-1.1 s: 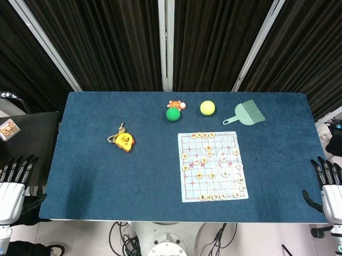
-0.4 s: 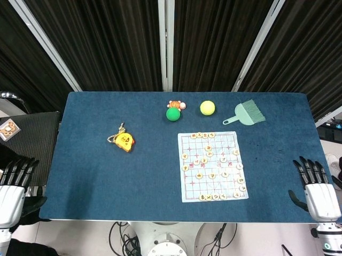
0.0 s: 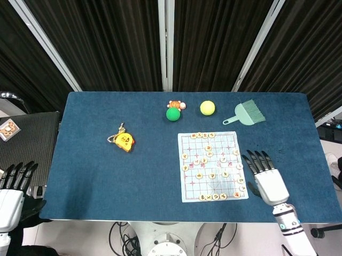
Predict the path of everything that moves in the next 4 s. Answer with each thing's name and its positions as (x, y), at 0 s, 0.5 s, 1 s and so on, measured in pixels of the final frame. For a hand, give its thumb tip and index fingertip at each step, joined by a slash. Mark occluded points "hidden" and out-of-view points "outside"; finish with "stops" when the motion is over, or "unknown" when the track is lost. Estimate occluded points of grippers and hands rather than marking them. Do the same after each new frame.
round wooden Chinese chess piece: (212, 175) (212, 175) (212, 175) (212, 175) (212, 175) (213, 174) (213, 171) (213, 168) (212, 168)
left robot hand: (46, 201)/(38, 164) (43, 203)/(34, 166) (42, 203)/(33, 166) (41, 203)/(32, 167) (41, 203)/(31, 167) (41, 203)/(30, 167) (40, 203)/(30, 167) stops
right robot hand: (248, 182)/(242, 155) (221, 180)/(212, 159) (217, 180)/(210, 164) (213, 179)/(209, 169) (214, 178)/(210, 170) (215, 177)/(210, 169) (215, 174)/(211, 167) (215, 172)/(211, 164) (214, 172)/(210, 164)

